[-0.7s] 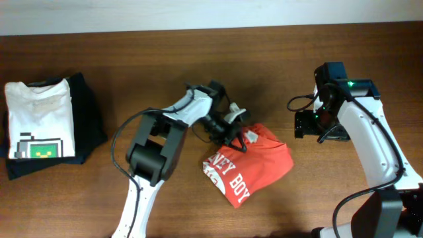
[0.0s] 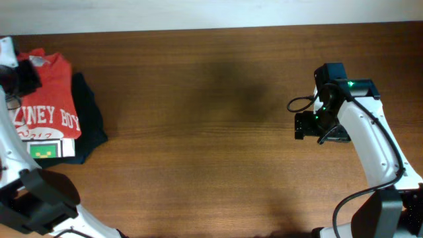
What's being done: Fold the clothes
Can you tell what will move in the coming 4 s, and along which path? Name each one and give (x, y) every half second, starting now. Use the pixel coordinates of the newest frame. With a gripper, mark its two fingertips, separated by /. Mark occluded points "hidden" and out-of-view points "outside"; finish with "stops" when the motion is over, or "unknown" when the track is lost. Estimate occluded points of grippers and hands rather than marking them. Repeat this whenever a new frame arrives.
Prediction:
red T-shirt with white lettering: (45, 98) (41, 104) (38, 108) stops
robot's left gripper: (37, 81)/(37, 81) outside/(10, 65) (119, 118)/(153, 116) (99, 160)/(140, 161) (99, 161)/(140, 162) (99, 161)/(140, 162) (97, 170)/(136, 167) (104, 152)/(140, 151) (104, 152)/(140, 151)
robot's right gripper: (299, 137)/(330, 139) (299, 138)/(331, 140) (287, 151)/(320, 154) (311, 161)/(351, 159) (300, 147)/(338, 141) (289, 147)/(324, 142) stops

